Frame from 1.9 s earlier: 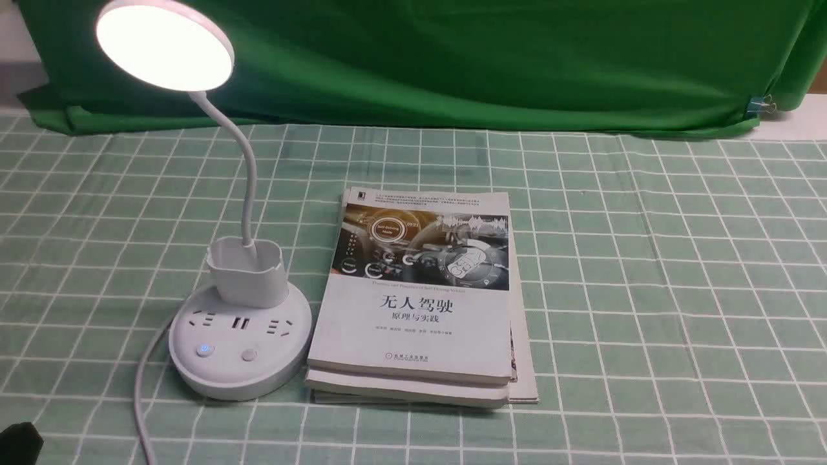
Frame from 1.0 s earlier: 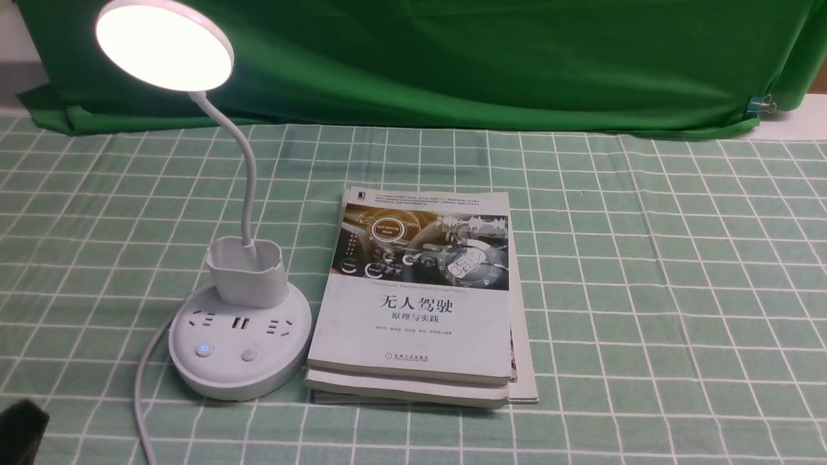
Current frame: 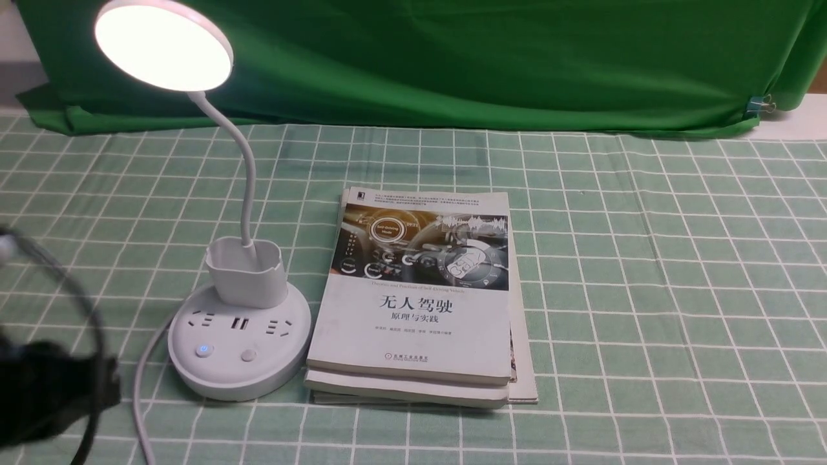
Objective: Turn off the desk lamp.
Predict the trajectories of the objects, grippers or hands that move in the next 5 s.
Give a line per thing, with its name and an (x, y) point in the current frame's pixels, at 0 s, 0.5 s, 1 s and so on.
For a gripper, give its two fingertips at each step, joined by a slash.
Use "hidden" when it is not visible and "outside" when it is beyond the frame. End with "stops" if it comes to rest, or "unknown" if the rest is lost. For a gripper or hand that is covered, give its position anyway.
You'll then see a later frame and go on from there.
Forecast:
robot's left gripper: (121, 373)/(121, 373) (223, 382)/(223, 382) (220, 376)/(220, 376) (221, 383)/(221, 383) (256, 331)/(256, 331) (258, 335)/(258, 335) (258, 335)/(258, 335) (257, 338)/(257, 338) (244, 340)/(244, 340) (260, 342)/(260, 342) (259, 337)/(259, 337)

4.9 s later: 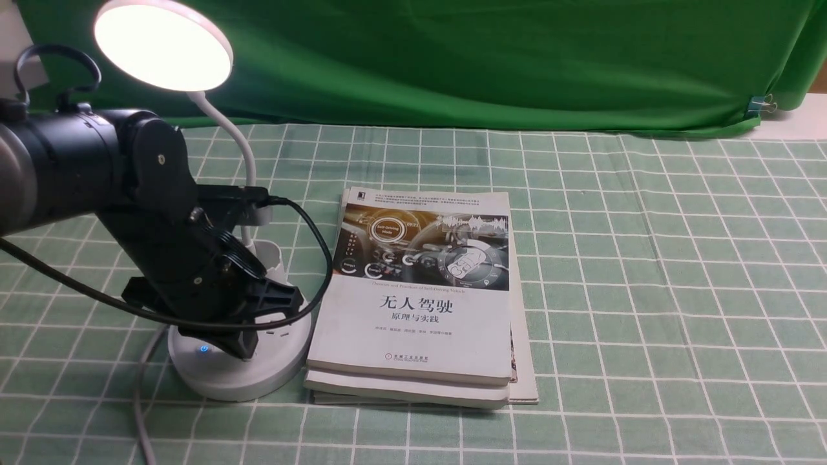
robot's left gripper: (259, 337)/(259, 337) (262, 349)/(262, 349) (259, 323)/(259, 323) (257, 315)/(257, 315) (258, 319)/(258, 319) (262, 344)/(262, 344) (260, 341)/(260, 341) (256, 314)/(256, 314) (230, 304)/(230, 304) (132, 329)/(132, 329) (114, 372)/(114, 372)

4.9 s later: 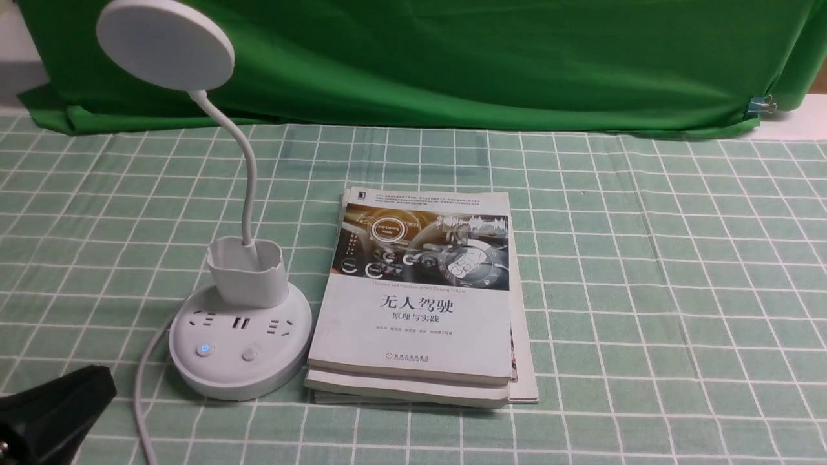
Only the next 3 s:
robot's left gripper: (113, 371)/(113, 371) (95, 372)/(95, 372) (38, 420)/(38, 420) stops

